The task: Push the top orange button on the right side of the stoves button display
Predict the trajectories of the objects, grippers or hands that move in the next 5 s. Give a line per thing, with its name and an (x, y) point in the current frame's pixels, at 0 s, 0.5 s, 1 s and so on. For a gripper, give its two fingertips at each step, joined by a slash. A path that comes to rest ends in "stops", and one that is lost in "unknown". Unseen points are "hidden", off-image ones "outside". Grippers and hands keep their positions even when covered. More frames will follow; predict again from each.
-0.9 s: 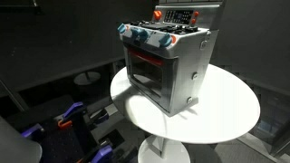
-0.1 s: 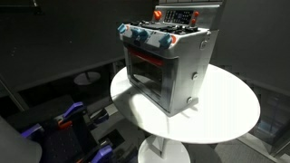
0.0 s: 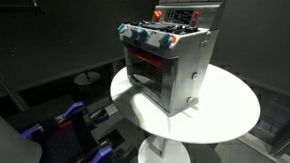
black robot gripper: outside outside outside outside (192, 8)/(211, 7) (195, 13)/(212, 13) (196, 14)/(213, 15) (195, 14)/(213, 15) (183, 10)/(201, 9) outside outside

